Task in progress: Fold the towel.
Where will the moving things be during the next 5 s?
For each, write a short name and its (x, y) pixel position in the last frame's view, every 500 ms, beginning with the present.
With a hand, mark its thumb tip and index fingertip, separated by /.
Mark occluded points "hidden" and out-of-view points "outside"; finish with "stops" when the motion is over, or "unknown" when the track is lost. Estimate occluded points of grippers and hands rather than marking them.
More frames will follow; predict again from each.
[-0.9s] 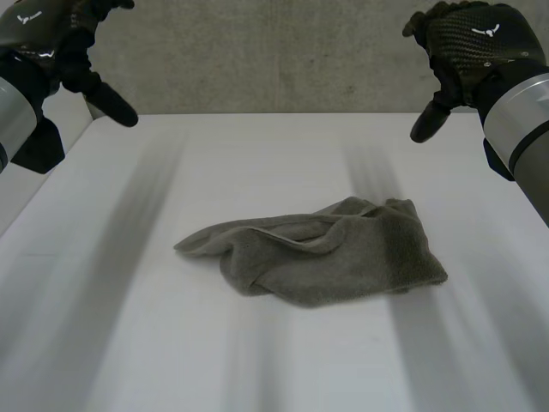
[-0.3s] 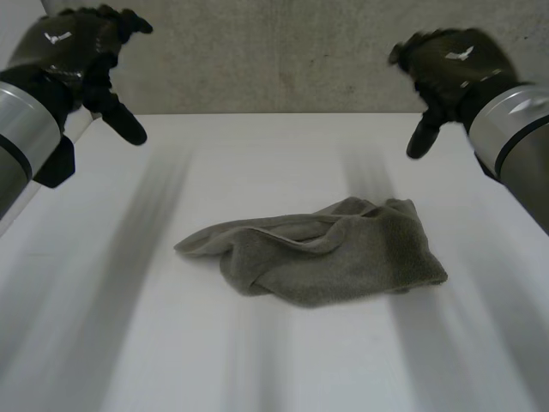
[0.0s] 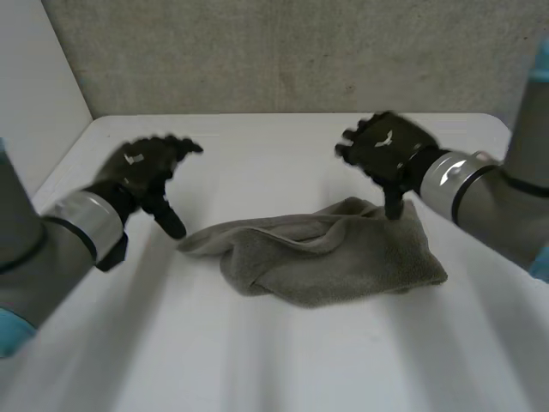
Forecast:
gray towel: (328, 252) (330, 251) (305, 82) (269, 189) (261, 214) (261, 215) (261, 215) (250, 204) (225, 174) (239, 203) (254, 232)
left hand: (180, 234)/(200, 150) (208, 240)/(218, 221) (148, 40)/(155, 26) (141, 181)/(149, 166) (123, 198)/(132, 184) (123, 197)/(132, 185) (122, 196)/(132, 184) (115, 178)/(126, 165) (102, 136)/(112, 121) (109, 161)/(120, 148) (115, 186)/(127, 174)
right hand: (393, 215)/(338, 151) (343, 208)/(327, 185) (387, 43)/(372, 21) (360, 195)/(318, 128) (322, 208)/(269, 153) (308, 210)/(274, 179) (322, 243)/(275, 203) (326, 229)/(277, 186) (307, 134)/(289, 111) (334, 194)/(311, 151) (361, 253)/(333, 191)

